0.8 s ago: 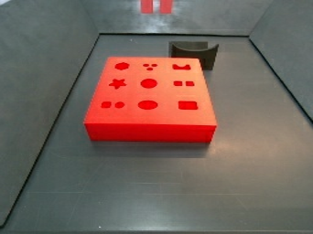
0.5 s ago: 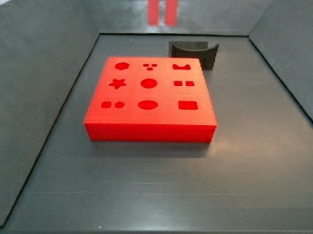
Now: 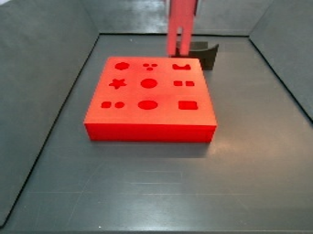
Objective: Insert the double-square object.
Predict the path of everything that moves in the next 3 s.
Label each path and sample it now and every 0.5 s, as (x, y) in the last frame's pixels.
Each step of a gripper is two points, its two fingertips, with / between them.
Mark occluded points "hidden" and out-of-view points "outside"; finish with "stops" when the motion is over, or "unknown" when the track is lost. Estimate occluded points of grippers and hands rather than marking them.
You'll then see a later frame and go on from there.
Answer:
red two-pronged peg: (180, 25) (190, 42) (189, 49) (188, 55) (187, 63) (185, 72) (183, 77)
robot gripper: (168, 17)/(197, 18) (178, 39)/(204, 40) (177, 46)/(203, 47) (176, 53)/(202, 54) (174, 61)/(200, 62) (173, 72)/(197, 73) (172, 78)/(195, 79)

